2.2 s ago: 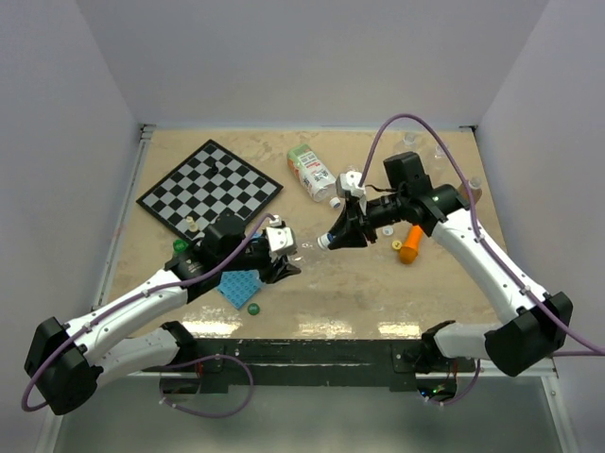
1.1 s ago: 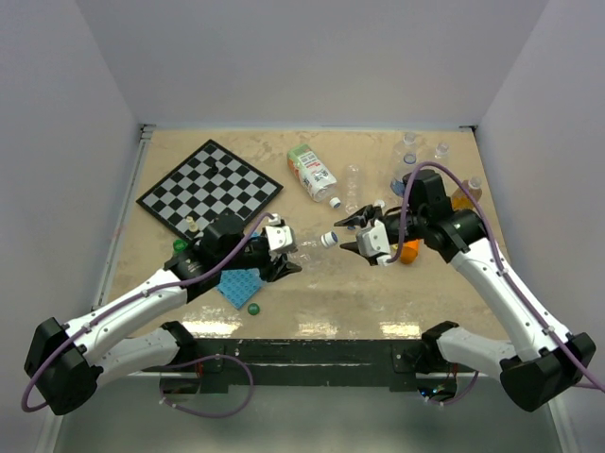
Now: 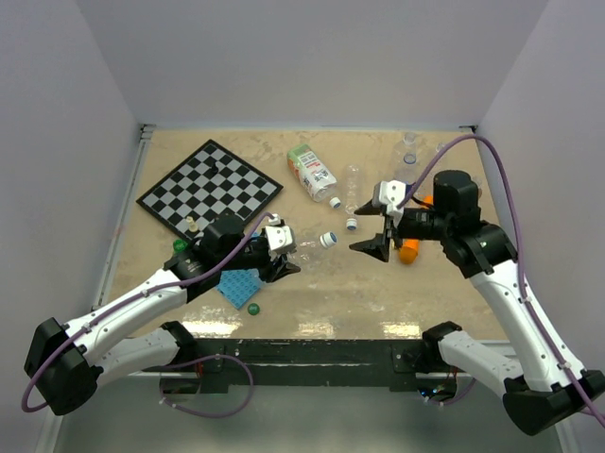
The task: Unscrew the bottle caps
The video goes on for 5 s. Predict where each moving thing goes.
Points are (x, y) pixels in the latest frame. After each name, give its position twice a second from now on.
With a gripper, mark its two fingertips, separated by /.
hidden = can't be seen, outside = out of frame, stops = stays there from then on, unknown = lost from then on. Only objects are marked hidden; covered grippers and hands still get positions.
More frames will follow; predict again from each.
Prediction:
robot's right gripper: (351, 244)/(356, 212) (340, 243)/(348, 220) (335, 240)/(343, 220) (335, 240)/(343, 221) (328, 244)/(335, 226) (328, 238)/(329, 236) (329, 241)/(328, 234) (336, 239)/(332, 231) (336, 240)/(332, 231) (337, 241)/(332, 228) (348, 246)/(342, 210)

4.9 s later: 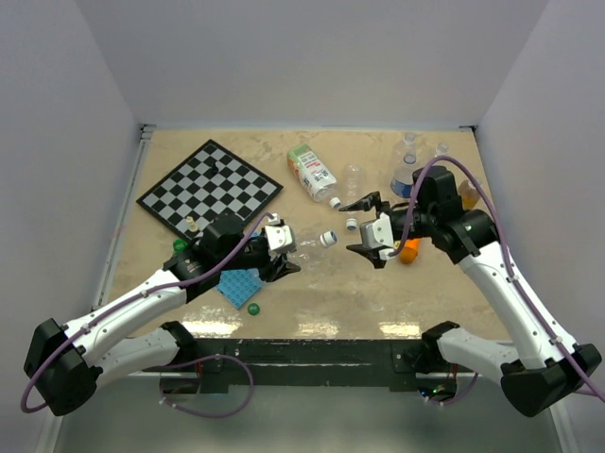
robot's right gripper: (347, 245)/(340, 210) (356, 249)/(353, 211) (356, 259)/(356, 221) (349, 255)/(353, 222) (335, 236)/(342, 212) (329, 238)/(334, 223) (328, 237)/(329, 233) (328, 240)/(328, 232) (336, 238)/(333, 229) (336, 238)/(332, 230) (344, 237)/(338, 211)

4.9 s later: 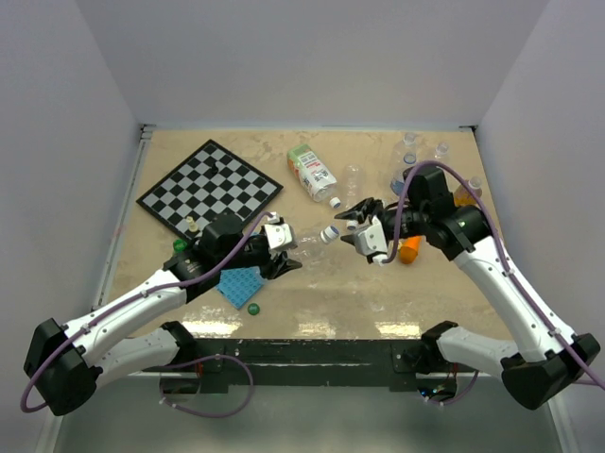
clear plastic bottle: (295, 246) (293, 249) (293, 249) (293, 249) (293, 249) (293, 249) (293, 249) (293, 249) (290, 245) (283, 237) (278, 232)
white and blue bottle cap: (330, 234) (328, 237) (328, 237) (328, 237) (327, 237) (326, 236) (326, 235) (337, 227) (344, 219) hidden hidden
robot's left gripper: (297, 248)/(302, 264) (295, 250)/(300, 266) (295, 250)/(300, 266) (295, 250)/(300, 266) (295, 250)/(299, 266) (295, 250)/(299, 266) (295, 249)/(299, 265) (295, 250)/(299, 266) (291, 244)/(296, 260) (279, 231)/(287, 247) (277, 229)/(286, 245)
robot's right gripper: (342, 238)/(336, 217) (354, 240)/(351, 207) (355, 238)/(361, 205) (341, 237)/(348, 211) (331, 238)/(337, 221) (328, 240)/(331, 229) (328, 238)/(330, 230) (337, 232)/(338, 223) (342, 223)/(345, 214) (335, 225)/(340, 218) (312, 233)/(316, 227)

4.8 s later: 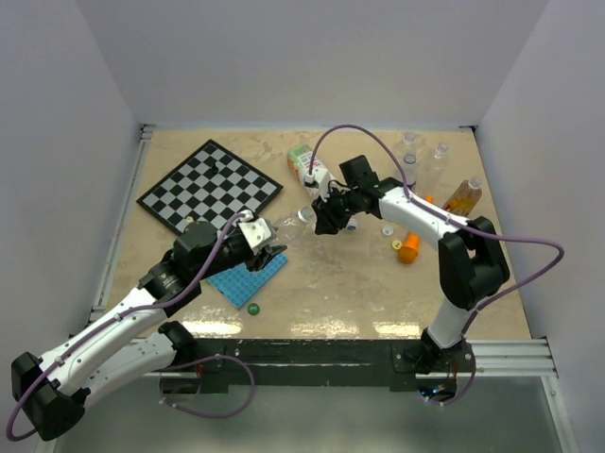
clear plastic bottle: (278, 232) (278, 232) (278, 232) (278, 232) (278, 232) (286, 231) (299, 230) (313, 229) (321, 217) (333, 211) (334, 214)
robot's left gripper: (277, 229)/(286, 245) (277, 229)/(286, 245) (277, 229)/(286, 245) (276, 229)/(285, 245) (275, 229)/(284, 245) (281, 223)/(290, 238) (304, 226)/(311, 240) (317, 225)/(325, 237) (326, 212)/(334, 224) (343, 207)/(351, 218) (334, 200)/(352, 221)
robot's right gripper: (317, 231)/(321, 224) (303, 238)/(306, 231) (296, 237)/(299, 230) (290, 230)/(296, 222) (293, 225)/(301, 210) (320, 225)/(323, 202) (345, 257)/(345, 219) (338, 263)/(334, 225) (329, 255)/(328, 222) (324, 251)/(323, 227) (323, 245)/(323, 234)

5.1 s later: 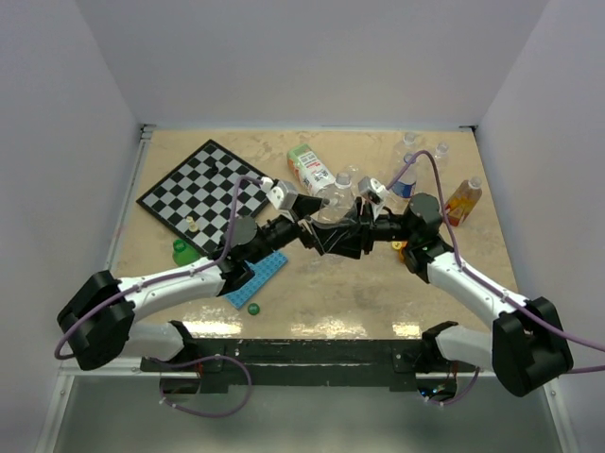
clear plastic bottle: (333, 215) (330, 226) (329, 226) (328, 226) (314, 232) (294, 228) (276, 217) (274, 212) (273, 210) (273, 208) (272, 204)
robot's left gripper: (328, 200)/(349, 223) (307, 169)/(329, 195) (324, 190)/(339, 217) (338, 211)/(345, 228) (317, 211)/(326, 229) (280, 208)/(295, 223) (271, 204)/(289, 215) (270, 200)/(288, 211) (269, 198)/(287, 209) (269, 197)/(287, 207) (269, 193)/(287, 203)
robot's right gripper: (322, 246)/(322, 234) (321, 252)/(321, 240) (320, 253)/(320, 241) (319, 253)/(319, 241) (319, 259)/(318, 230) (332, 248)/(337, 212) stops

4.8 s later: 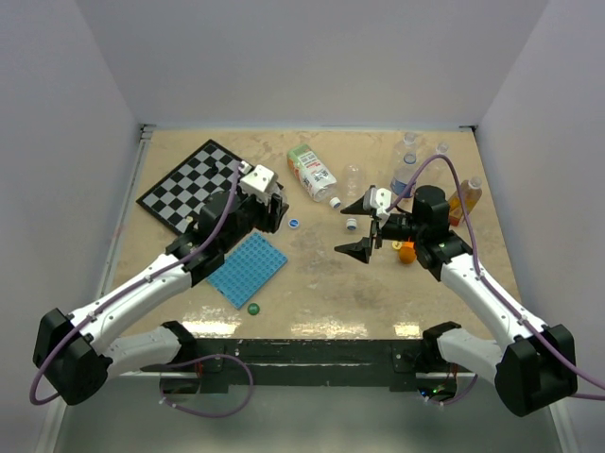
robot's left gripper: (268, 194)/(286, 204) (264, 186)/(282, 195) (263, 190)/(280, 197) (259, 190)/(281, 198) (251, 192)/(281, 201) (248, 162)/(281, 172) (224, 156)/(261, 169) (224, 196)/(257, 215) (229, 196)/(260, 217) stops
robot's right gripper: (335, 247)/(341, 211) (335, 247)/(341, 212) (335, 247)/(341, 212) (335, 247)/(341, 212) (335, 248)/(341, 212) (338, 244)/(345, 209) (343, 234)/(354, 203) (348, 210)/(370, 190) (346, 219)/(369, 206) (345, 219)/(365, 209) (342, 217)/(363, 207)

